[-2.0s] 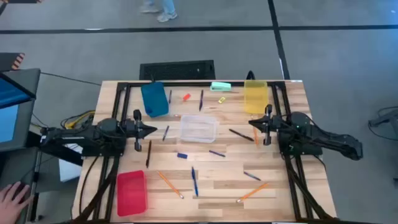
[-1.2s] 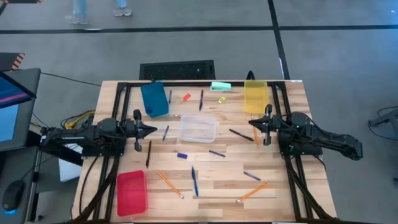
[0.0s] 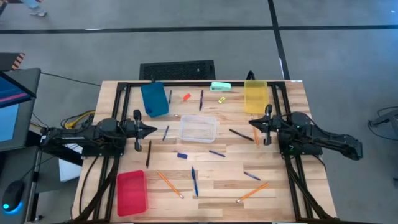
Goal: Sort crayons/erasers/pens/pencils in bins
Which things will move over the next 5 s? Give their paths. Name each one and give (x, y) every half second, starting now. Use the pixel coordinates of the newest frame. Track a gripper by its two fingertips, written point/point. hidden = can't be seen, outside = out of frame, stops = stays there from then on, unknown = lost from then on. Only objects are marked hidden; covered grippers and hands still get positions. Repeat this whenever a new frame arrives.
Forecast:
black pen: (241, 135) (241, 135) (241, 135) (241, 135) (241, 135) (241, 135) (241, 135) (241, 135) (241, 133) (236, 120) (247, 94)
robot's left gripper: (157, 129)/(157, 129) (157, 129)/(157, 129) (157, 123)/(157, 123) stops
robot's right gripper: (249, 123)/(249, 121) (255, 116)/(256, 115) (245, 113)/(246, 113) (241, 116)/(241, 116) (238, 124)/(238, 124) (238, 134)/(239, 131) (237, 136)/(239, 132) (237, 134)/(239, 131) (235, 133)/(236, 131) (230, 118)/(231, 116) (243, 92)/(245, 91)

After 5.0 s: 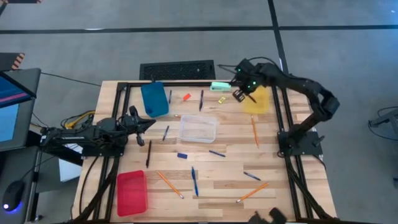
black pen: (247, 94) (256, 95) stops
robot's left gripper: (156, 121)/(156, 121) (157, 124)/(157, 124) (157, 124)/(157, 124) (157, 124)/(157, 124) (157, 124)/(157, 124) (157, 122)/(157, 122) (166, 135)/(166, 135) (174, 161)/(174, 161) (171, 175)/(169, 178) (170, 180)/(168, 183) (172, 180)/(170, 183)
robot's right gripper: (243, 92)/(245, 91) (252, 91)/(253, 90) (256, 93)/(258, 93) (254, 95)/(255, 95) (252, 91)/(257, 90) (251, 86)/(251, 86) (239, 89)/(239, 88) (234, 93)/(234, 93) (230, 107)/(230, 107) (227, 121)/(227, 121) (227, 123)/(227, 123)

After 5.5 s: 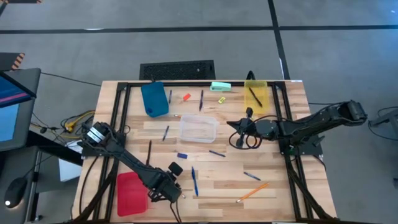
orange pencil: (172, 185) (172, 184) (173, 182) (174, 180) (175, 201) (176, 209) stops
robot's left gripper: (171, 181)/(169, 183) (170, 182)/(169, 183) (170, 173)/(170, 173) (169, 178)/(169, 178) (163, 178)/(163, 178) (173, 201)/(173, 202) (175, 213)/(174, 217) (175, 209)/(175, 213) stops
robot's right gripper: (227, 123)/(227, 123) (227, 123)/(227, 123) (227, 123)/(227, 123) (227, 124)/(227, 124) (227, 124)/(227, 124) (227, 128)/(228, 127) (232, 136)/(232, 136) (234, 139)/(234, 139) stops

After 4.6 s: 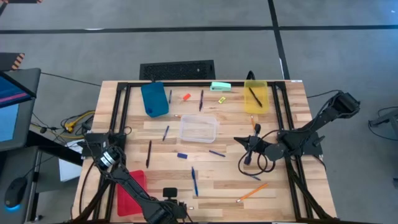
orange pencil: (175, 208) (175, 208) (175, 208) (173, 202) (172, 198) (163, 198) (155, 197) (136, 195) (134, 190) stops
robot's left gripper: (175, 207)/(175, 211) (175, 206)/(175, 209) (175, 206)/(175, 207) (174, 198)/(174, 199) (172, 193)/(172, 193) (171, 187)/(171, 187) (160, 192)/(160, 192) (140, 189)/(140, 190) (136, 182)/(136, 182) stops

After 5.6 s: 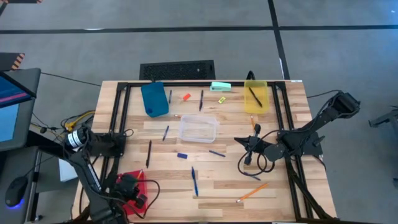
robot's left gripper: (135, 181)/(139, 183) (141, 180)/(141, 180) (146, 178)/(146, 178) (146, 181)/(146, 181) (155, 163)/(155, 163) (169, 144)/(169, 144) (166, 130)/(166, 130) (166, 128)/(169, 131) (164, 130)/(166, 132) (162, 132)/(163, 133) (159, 128)/(159, 128)
robot's right gripper: (234, 139)/(234, 139) (234, 139)/(234, 139) (234, 139)/(234, 139) (234, 140)/(234, 139) (231, 138)/(231, 138) (223, 134)/(223, 134) (223, 118)/(223, 118) (226, 105)/(226, 105) stops

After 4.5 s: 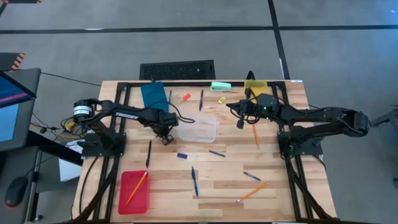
blue crayon: (165, 133) (165, 131) (161, 110) (158, 97) (158, 98) (159, 100) (159, 103) hidden hidden hidden hidden
robot's left gripper: (162, 132)/(163, 133) (159, 128)/(159, 128) (155, 103)/(155, 104) (152, 91)/(153, 91) (154, 91)/(155, 91) (156, 92)/(156, 92) (161, 93)/(161, 93) (177, 111)/(177, 111) (183, 116)/(183, 117) (196, 123)/(196, 123) (198, 125)/(198, 125)

